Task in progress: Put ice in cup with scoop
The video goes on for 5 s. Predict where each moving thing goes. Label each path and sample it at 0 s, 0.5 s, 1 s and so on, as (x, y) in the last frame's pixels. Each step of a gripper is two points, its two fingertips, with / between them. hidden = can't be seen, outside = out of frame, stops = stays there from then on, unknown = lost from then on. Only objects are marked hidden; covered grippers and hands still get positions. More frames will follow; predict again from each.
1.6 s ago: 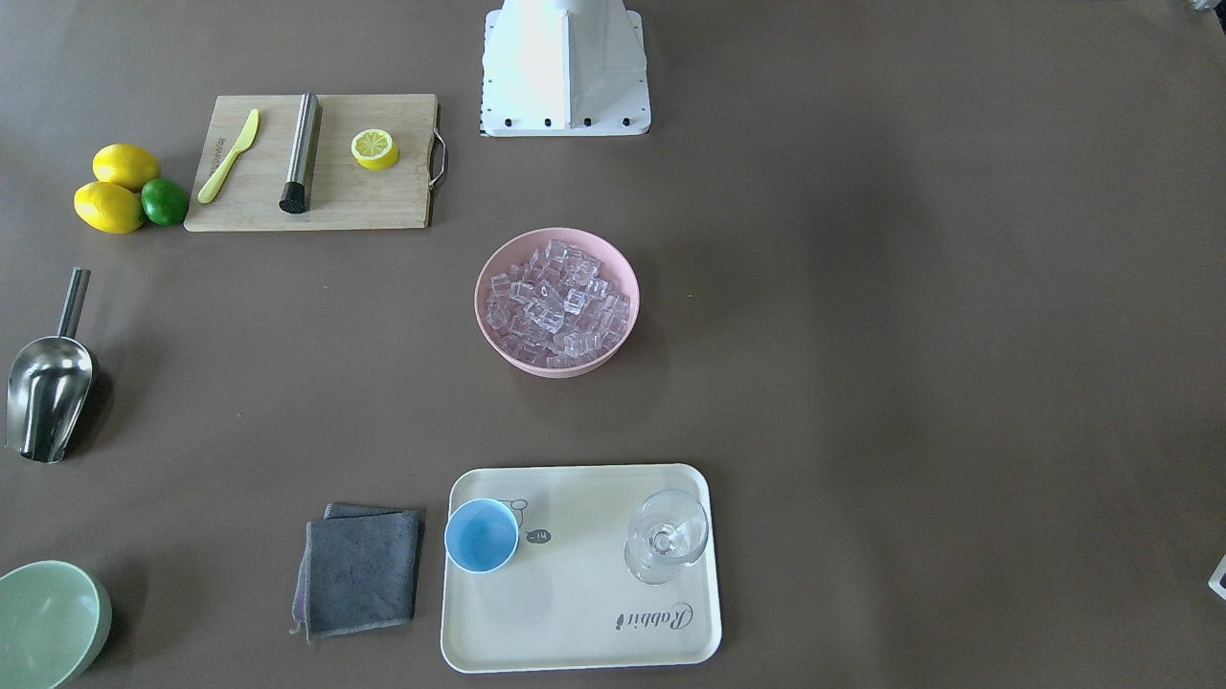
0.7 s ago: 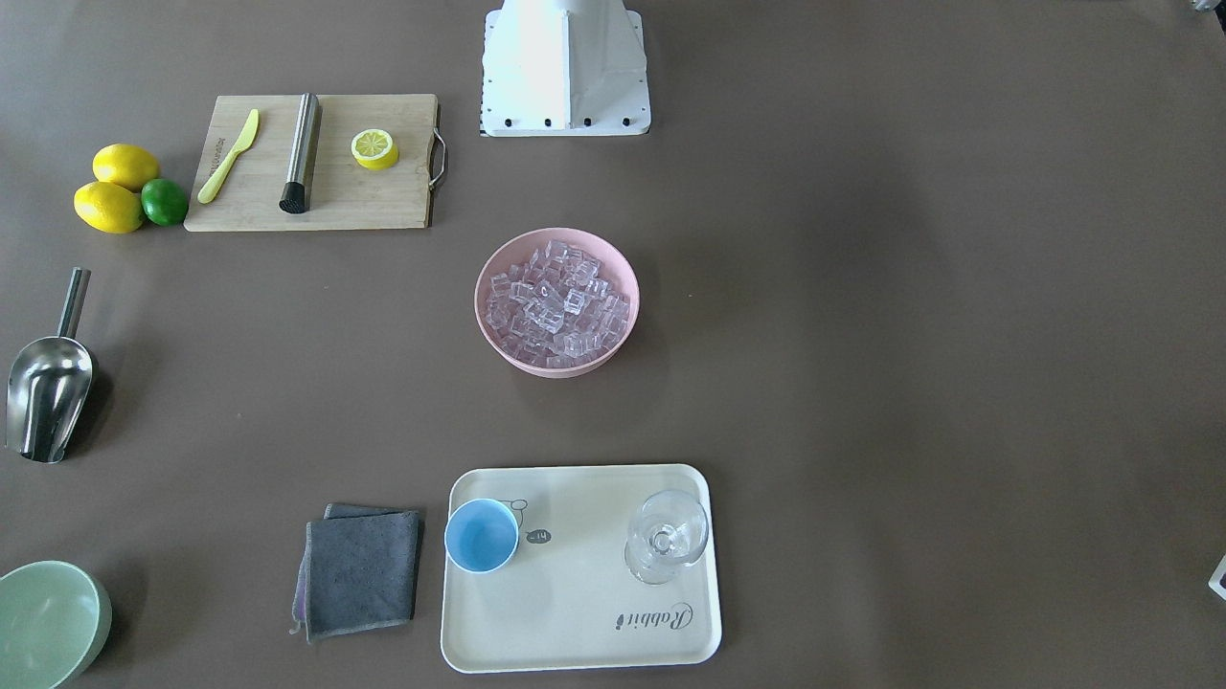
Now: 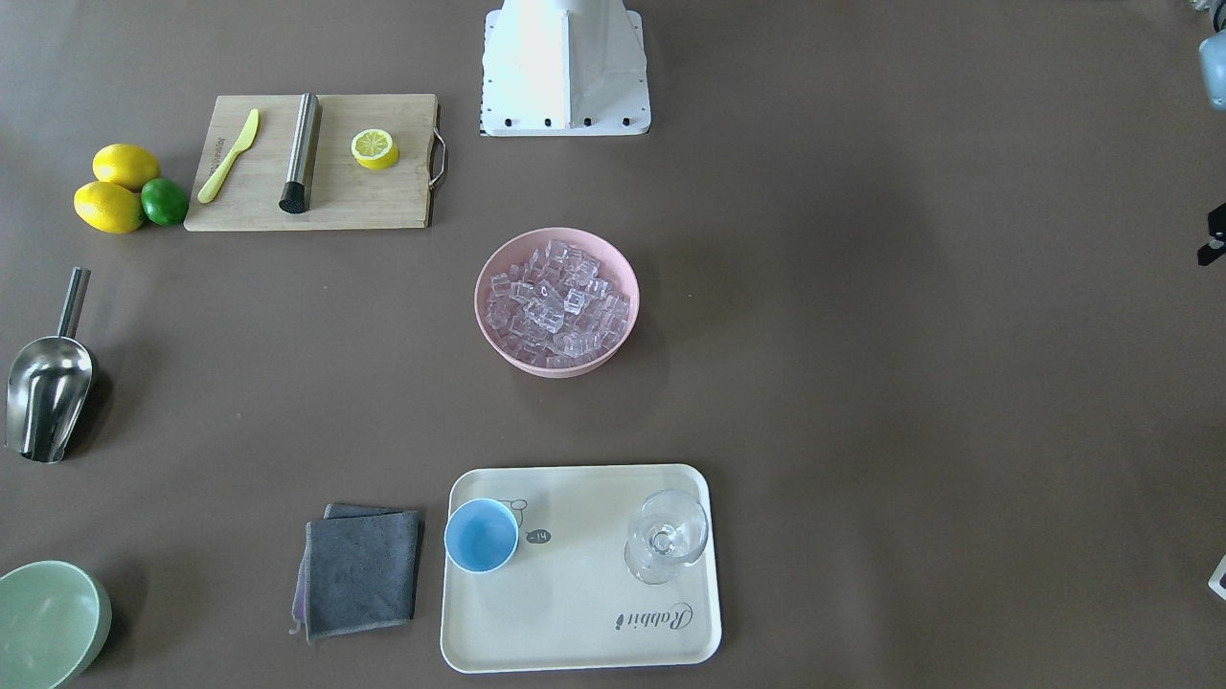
robot's left gripper: (1116, 306)/(1045, 263) (1048, 318)/(987, 263) (958, 336)/(916, 274) (845, 340)/(832, 278) (753, 343)/(750, 281) (701, 355)/(703, 293) (668, 369)/(673, 308) (649, 363)/(652, 303) (651, 361)/(651, 303) (648, 362)/(646, 303) (642, 363)/(638, 304)
robot's right gripper: outside outside outside outside (18, 268)/outside (49, 287)/outside (89, 290)/(20, 285) (108, 296)/(43, 295) (109, 300)/(51, 298) (101, 299)/(56, 296) (102, 298)/(69, 296)

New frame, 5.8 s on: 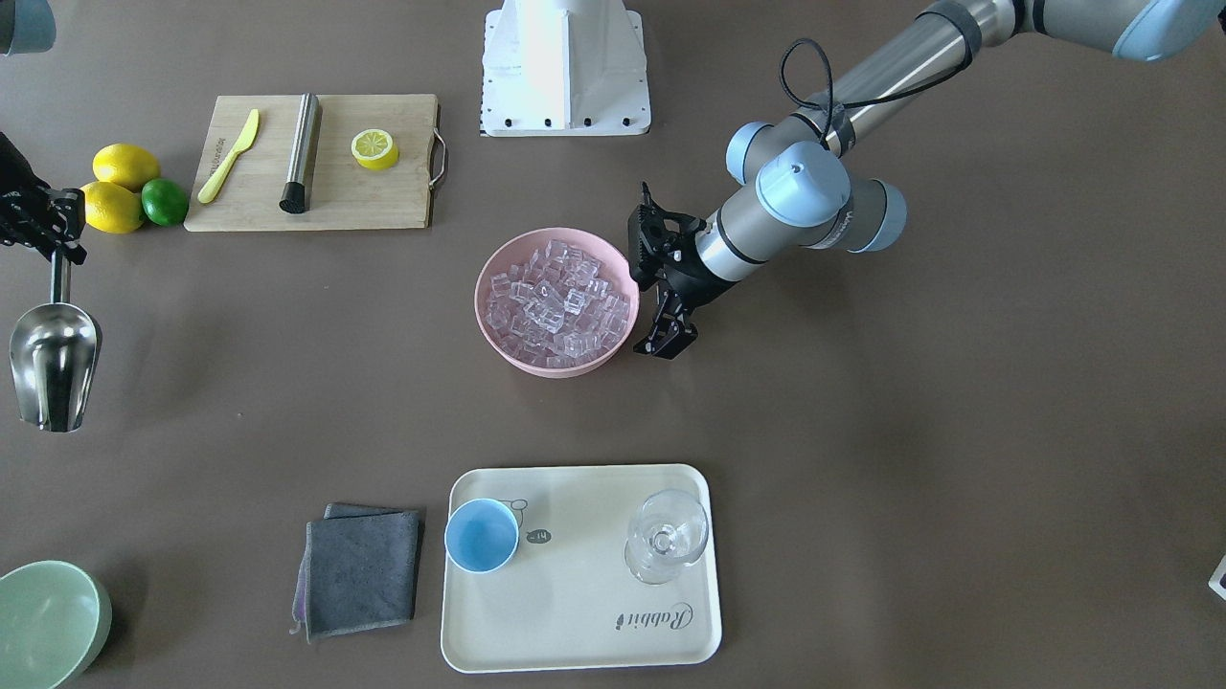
metal scoop: (56, 350) (49, 349) (54, 344) (175, 302) (295, 260) (365, 253) (408, 266) (451, 279) (467, 283) stops
robot's right gripper: (83, 260)/(67, 262) (33, 250)/(14, 255) (21, 251)/(1, 259) (64, 243)/(45, 255) (186, 194)/(172, 206) (275, 181)/(265, 194) (346, 181)/(337, 195) (355, 191)/(347, 205) (396, 219)/(389, 234) (396, 218)/(390, 232) (370, 212)/(366, 227)

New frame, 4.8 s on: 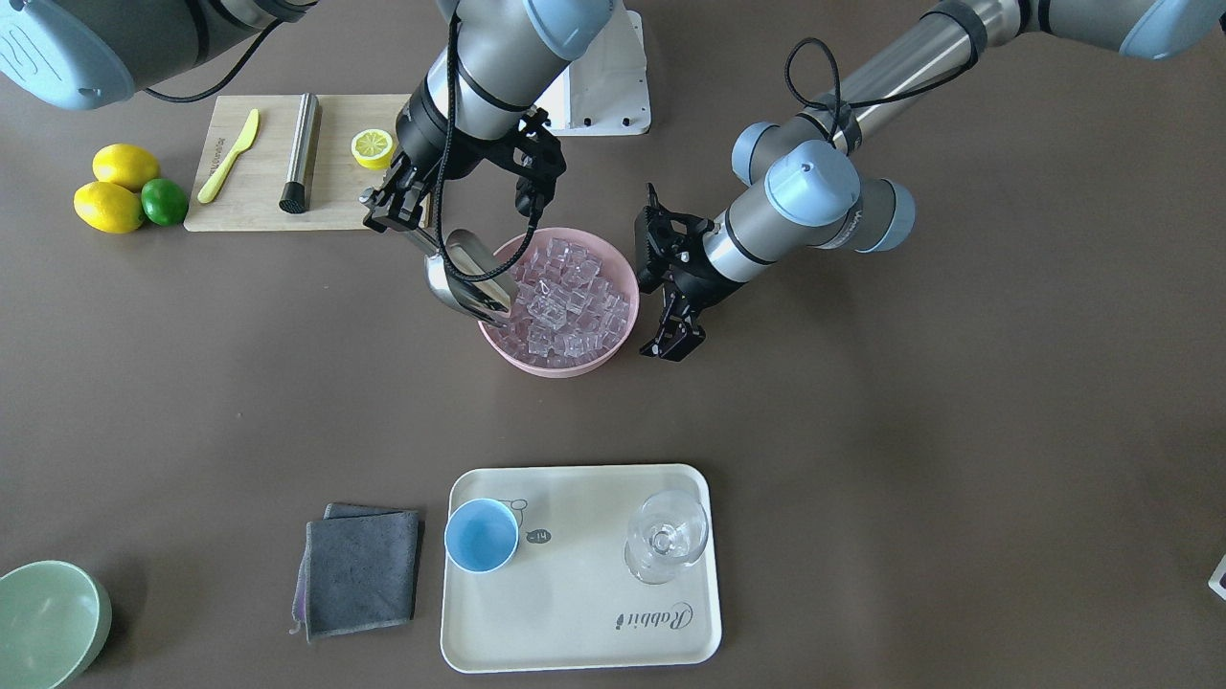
metal scoop: (471, 281) (481, 288) (492, 295) (501, 301) (511, 305) (521, 308) (527, 310) (530, 309) (533, 308) (536, 303) (537, 293)
robot's right gripper: (379, 211)/(375, 226) (372, 218)/(368, 233) (406, 230)/(403, 245) (425, 244)/(422, 258) (409, 250)/(405, 263) (421, 260)/(416, 272) (436, 269)/(431, 280) (439, 276)/(434, 287) (443, 279)/(437, 290) (456, 272)/(450, 283) (455, 274)/(450, 286)

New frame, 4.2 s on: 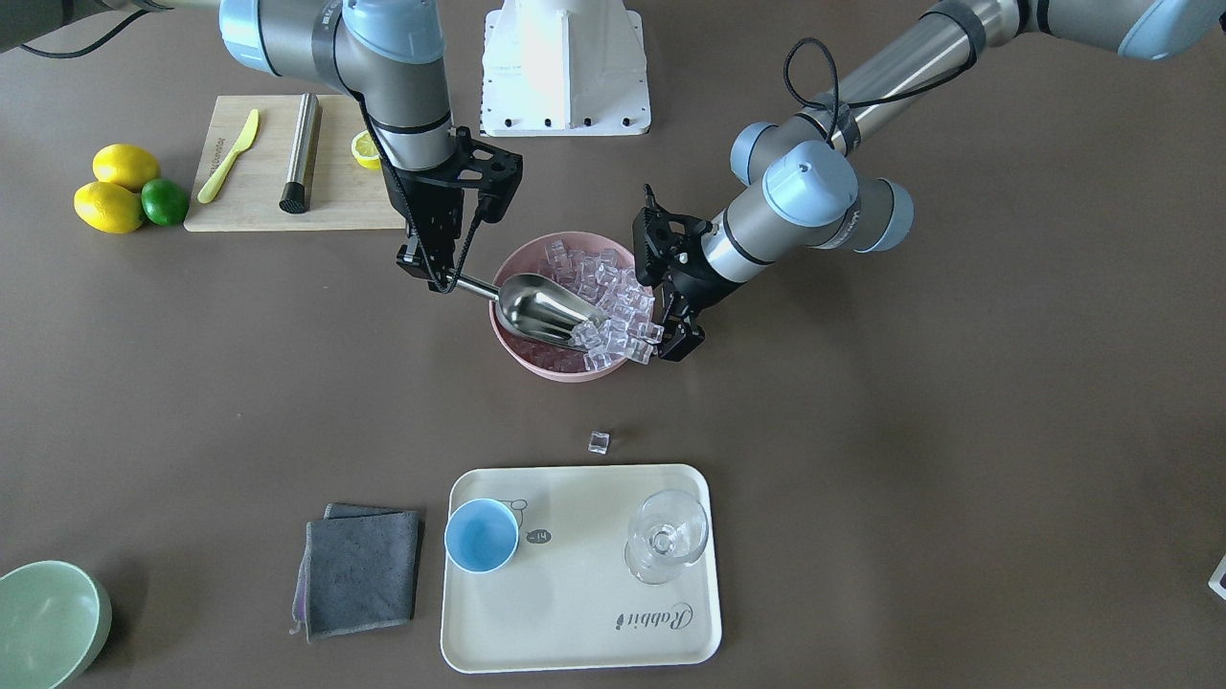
metal scoop: (534, 308) (536, 299) (538, 289) (540, 280) (515, 299) (491, 318) (474, 336) (441, 384) (411, 430) (402, 454) (393, 479)
robot's left gripper: (638, 358)/(634, 299) (638, 358)/(634, 299) (638, 357)/(634, 299) (635, 357)/(631, 299) (634, 357)/(630, 298) (634, 356)/(630, 298) (650, 343)/(645, 284) (698, 318)/(690, 258) (762, 306)/(748, 243) (882, 334)/(847, 270) (1034, 329)/(968, 273)
robot's right gripper: (449, 276)/(443, 287) (457, 272)/(451, 283) (456, 274)/(450, 285) (460, 264)/(453, 275) (450, 263)/(442, 276) (425, 267)/(415, 280) (383, 292)/(369, 303) (351, 320)/(334, 330) (345, 333)/(328, 344) (328, 361)/(310, 372) (338, 362)/(320, 372)

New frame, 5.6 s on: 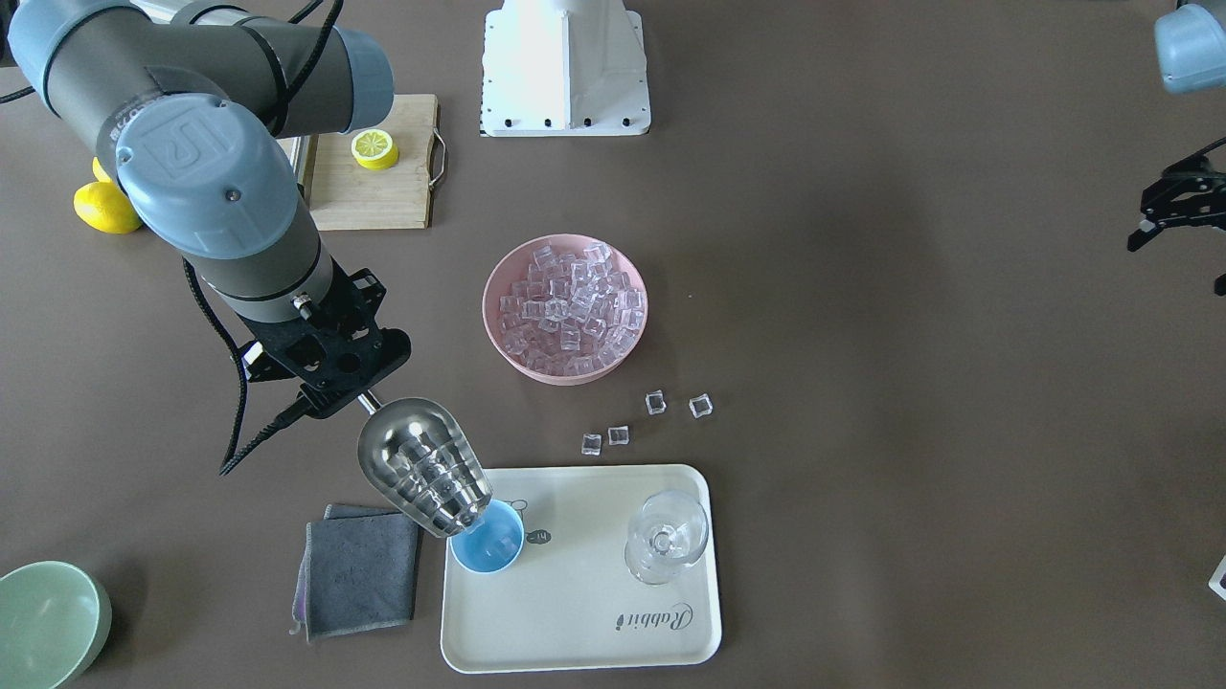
metal scoop: (418, 459) (416, 460) (414, 461) (395, 442) (265, 414) (97, 383) hidden hidden hidden hidden hidden
robot's left gripper: outside/(1169, 239) outside outside outside outside outside stops
robot's right gripper: (343, 348)/(326, 360) (340, 343)/(323, 355) (334, 349)/(317, 362) (318, 331)/(301, 344) (205, 277)/(184, 286) (86, 265)/(67, 268) (14, 259)/outside outside outside outside outside

